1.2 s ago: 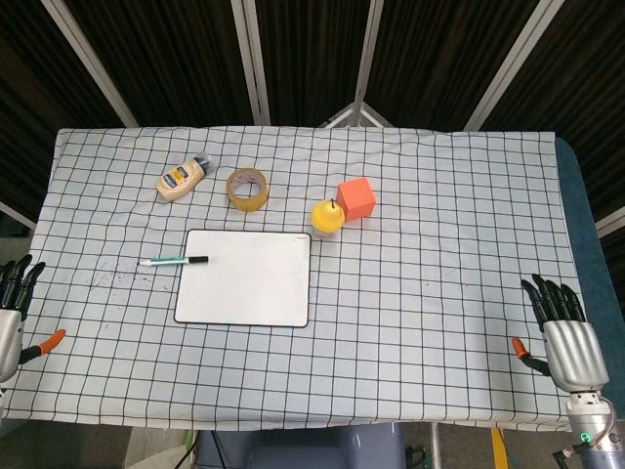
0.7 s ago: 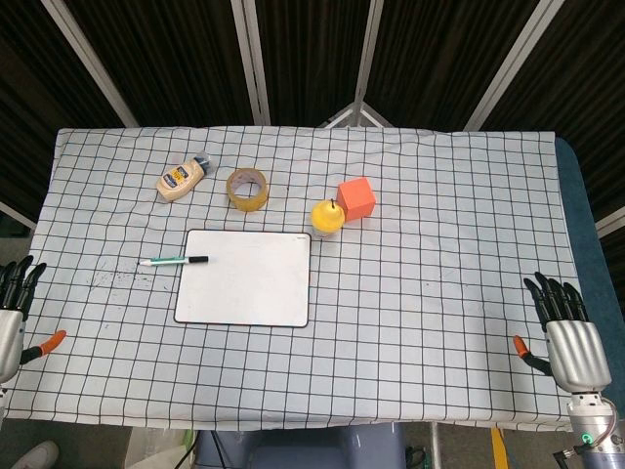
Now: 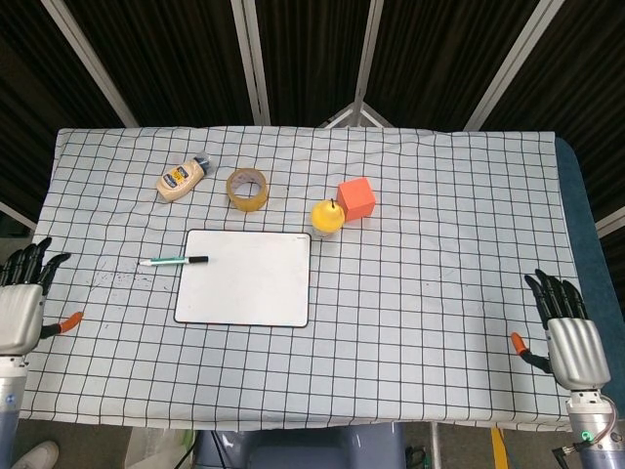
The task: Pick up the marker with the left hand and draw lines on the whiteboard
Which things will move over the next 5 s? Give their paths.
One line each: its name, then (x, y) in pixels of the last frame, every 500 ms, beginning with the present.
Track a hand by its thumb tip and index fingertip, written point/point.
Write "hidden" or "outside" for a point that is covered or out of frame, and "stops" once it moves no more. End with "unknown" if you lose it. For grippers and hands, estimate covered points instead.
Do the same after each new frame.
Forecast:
green and white marker with black cap: (174, 261) (174, 261) (174, 261) (174, 261) (174, 261) (185, 260) (213, 257) (256, 265) (270, 272) (269, 272) (257, 264)
left robot hand: (81, 314)/(69, 255) (126, 269)/(123, 246) (157, 258)/(156, 245) (174, 261)/(174, 249) (180, 264)/(181, 252) (193, 265)/(194, 255) (223, 261)/(224, 254) (267, 269)/(268, 261) (277, 276)/(279, 268) (278, 276)/(279, 269) (265, 268)/(266, 261)

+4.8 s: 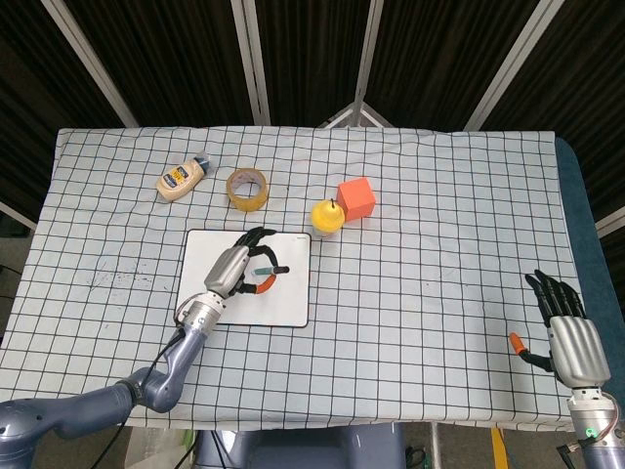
green and white marker with black cap: (267, 271) (237, 252) (238, 242) (270, 260) (281, 267) (272, 269) (254, 267) (234, 256) (212, 244) (181, 246) (178, 255)
left robot hand: (274, 275)/(275, 267) (245, 256)/(247, 248) (245, 245)/(246, 237) (277, 264)/(278, 256) (289, 272)/(291, 264) (280, 273)/(281, 265) (262, 271)/(263, 263) (241, 260)/(241, 253) (218, 250)/(220, 242) (189, 252)/(191, 243) (172, 264)/(175, 240)

